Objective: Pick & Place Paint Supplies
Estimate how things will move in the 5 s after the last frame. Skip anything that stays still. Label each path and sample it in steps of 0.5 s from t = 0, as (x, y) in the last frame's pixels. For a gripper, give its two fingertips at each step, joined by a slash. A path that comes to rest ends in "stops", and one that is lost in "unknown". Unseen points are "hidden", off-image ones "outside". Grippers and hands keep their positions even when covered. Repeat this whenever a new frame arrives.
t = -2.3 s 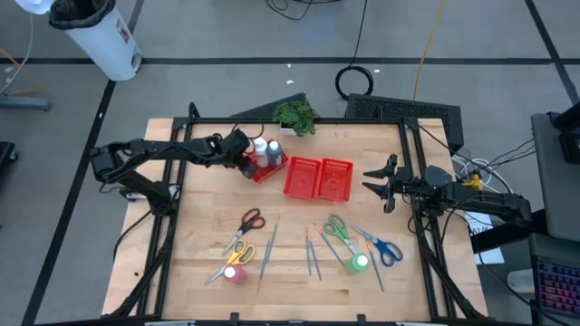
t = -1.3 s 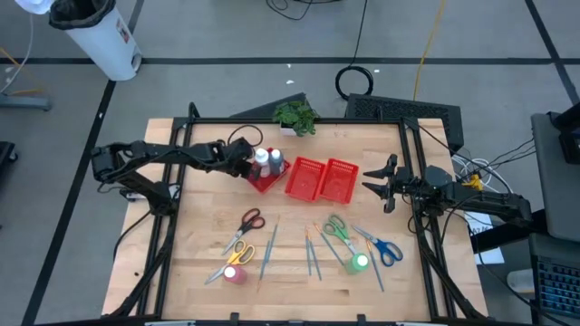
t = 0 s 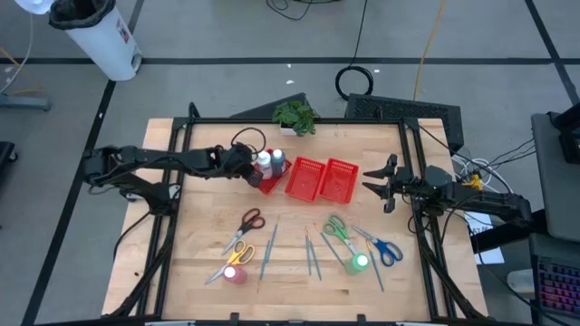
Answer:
robot's left gripper: (251, 167)/(254, 169) (227, 167)/(231, 168) (240, 177)/(243, 179) (249, 186)/(252, 189) (257, 192)/(259, 195) (259, 198)/(261, 202) (257, 256)/(255, 262) (243, 262)/(234, 285) (234, 260)/(230, 282) (234, 266)/(230, 284) (237, 267)/(235, 276)

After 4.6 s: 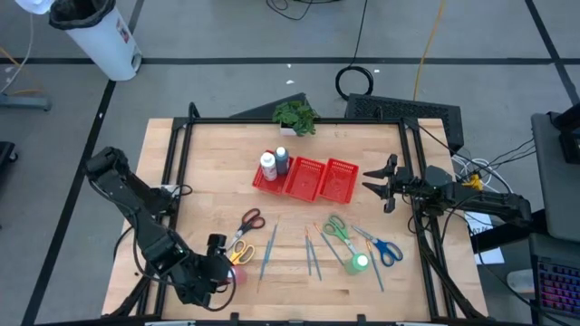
pink paint bottle: (235, 274) (238, 271) (257, 224) (260, 187) (258, 172) (259, 174) stops
robot's left gripper: (234, 267)/(230, 283) (239, 263)/(238, 272) (256, 222)/(256, 231) (258, 172)/(260, 179) (257, 162)/(260, 169) (257, 166)/(259, 173) (255, 170)/(257, 177) (256, 170)/(259, 177) (258, 167)/(263, 178) (261, 161)/(267, 175) (254, 155)/(259, 171)

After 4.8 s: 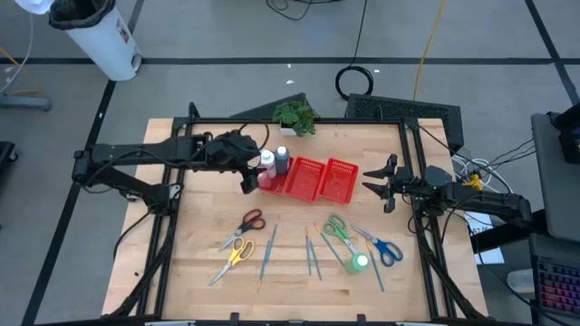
robot's left gripper: (261, 155)/(266, 170) (240, 159)/(243, 176) (231, 167)/(233, 183) (235, 169)/(237, 185) (243, 172)/(245, 187) stops
robot's right gripper: (362, 184)/(363, 176) (362, 184)/(363, 176) (362, 184)/(363, 176) (362, 184)/(363, 176) (362, 184)/(363, 176) (363, 183)/(364, 175) (369, 176)/(369, 168) (381, 197)/(376, 184) (383, 243)/(368, 226) (373, 252)/(362, 234) (370, 265)/(362, 246)

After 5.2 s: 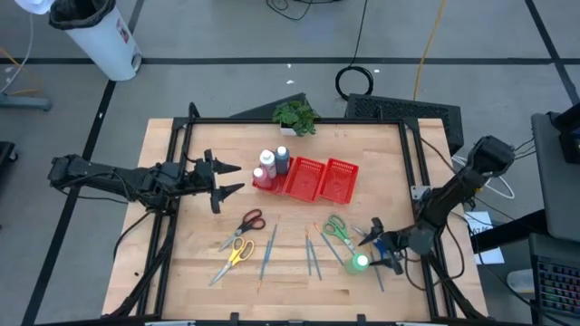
green paint bottle: (357, 264) (357, 264) (356, 265) (321, 250) (309, 235) (301, 225) (301, 225) (301, 225) (296, 216) (286, 195) (277, 174)
robot's left gripper: (242, 169)/(245, 184) (242, 169)/(245, 185) (242, 169)/(245, 184) (253, 173)/(255, 188) (285, 200)/(284, 217) (299, 211)/(299, 228) (302, 213)/(302, 230) (304, 217)/(304, 226) (301, 211)/(301, 219) (284, 177)/(286, 185) (274, 157)/(278, 163)
robot's right gripper: (366, 268)/(358, 250) (356, 280)/(349, 261) (347, 278)/(343, 267) (308, 256)/(307, 245) (296, 229)/(298, 219) (293, 234)/(294, 225) stops

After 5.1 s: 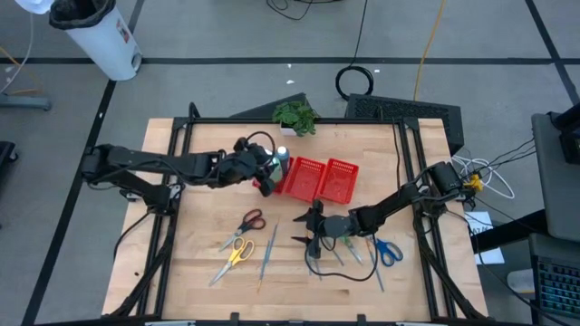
robot's left gripper: (274, 156)/(278, 163) (272, 163)/(277, 168) (274, 164)/(279, 171) (276, 160)/(284, 170) (274, 153)/(281, 164) (245, 163)/(251, 177) (239, 181)/(245, 193) (237, 192)/(243, 202) (237, 189)/(243, 199) stops
robot's right gripper: (291, 237)/(293, 221) (291, 237)/(293, 221) (291, 237)/(292, 221) (291, 237)/(293, 221) (291, 237)/(293, 221) (292, 243)/(291, 227) (324, 235)/(325, 218) (382, 243)/(389, 230) (395, 245)/(403, 234) (396, 240)/(399, 237) (395, 240)/(395, 239)

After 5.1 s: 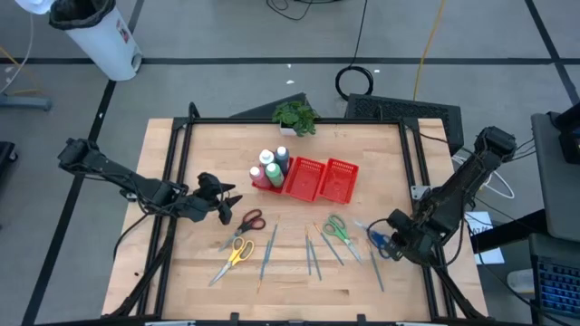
blue-handled scissors: (379, 241) (355, 219) (332, 197) (318, 184) (317, 185) (311, 181) (306, 179) (306, 182) (306, 184) (305, 185) (307, 177)
robot's left gripper: (236, 187)/(243, 197) (248, 193)/(253, 203) (272, 199)/(273, 213) (300, 174)/(307, 189) (310, 166)/(317, 179) (314, 171)/(314, 172) (312, 169)/(312, 169) (315, 171)/(315, 171) (314, 171)/(314, 172) (313, 173)/(313, 175) (308, 162)/(312, 169)
robot's right gripper: (392, 242)/(392, 241) (354, 230)/(354, 230) (323, 198)/(323, 197) (324, 180)/(324, 180) (324, 180)/(325, 180) (323, 184)/(326, 180) (332, 186)/(335, 182) stops

